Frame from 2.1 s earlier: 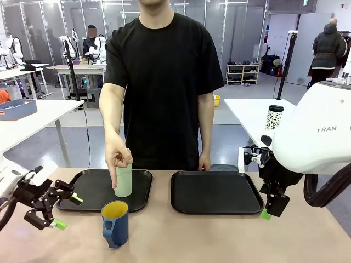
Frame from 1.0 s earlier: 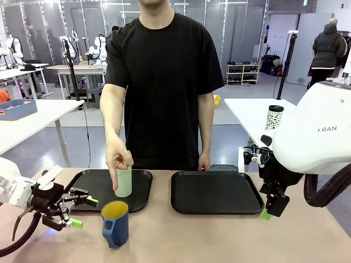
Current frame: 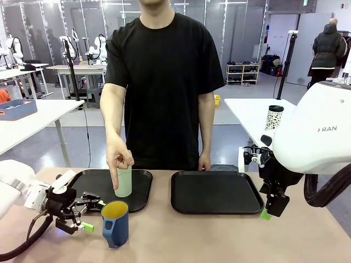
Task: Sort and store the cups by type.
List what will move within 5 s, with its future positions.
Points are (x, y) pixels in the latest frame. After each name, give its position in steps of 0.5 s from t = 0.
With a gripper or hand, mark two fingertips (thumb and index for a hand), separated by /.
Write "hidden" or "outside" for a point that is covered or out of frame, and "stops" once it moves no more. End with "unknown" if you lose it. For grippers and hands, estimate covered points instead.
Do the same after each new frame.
blue mug with yellow interior: (115, 224) (115, 224) (115, 224) (115, 224) (116, 223) (119, 222) (116, 220) (107, 212) (100, 205) (101, 206) (113, 205)
hand on the left: (131, 163)/(116, 189) (132, 163)/(117, 188) (133, 163)/(118, 188) (134, 163)/(119, 188) (135, 160)/(121, 185) (136, 155)/(124, 178) (135, 146)/(130, 157) (125, 155)/(121, 163) stops
robot's left gripper: (94, 230)/(108, 210) (100, 231)/(115, 211) (107, 233)/(122, 213) (113, 235)/(128, 215) (118, 231)/(133, 211) (126, 230)/(134, 219) (121, 231)/(133, 215) (110, 219)/(121, 203) (105, 214)/(116, 199) stops

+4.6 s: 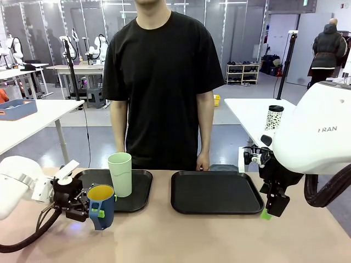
blue mug with yellow interior: (101, 207) (116, 205) (131, 203) (144, 199) (154, 193) (165, 187) (187, 187) (205, 186) (207, 185) (214, 175) (218, 172)
robot's left gripper: (105, 215)/(116, 200) (106, 215)/(117, 200) (133, 210)/(141, 195) (148, 213)/(156, 197) (147, 212)/(154, 196) (176, 192)/(176, 177) (209, 192)/(207, 178) (216, 193)/(213, 179) (218, 190)/(215, 176) (227, 178)/(222, 166) (230, 174)/(223, 162)

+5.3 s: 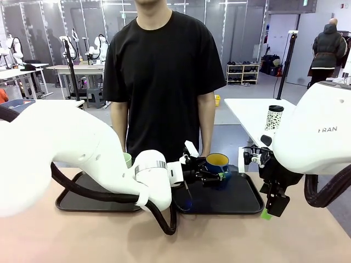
blue mug with yellow interior: (217, 172) (213, 175) (211, 178) (209, 180) (209, 181) (208, 180) (207, 180) stops
robot's left gripper: (229, 175)/(221, 163) (224, 177)/(216, 167) (222, 182)/(214, 172) (220, 182)/(212, 172) (219, 183)/(210, 172) (219, 185)/(209, 172) (215, 182)/(204, 170) (211, 183)/(201, 170) (206, 186)/(196, 173) (196, 191)/(186, 177) (193, 203)/(183, 186)

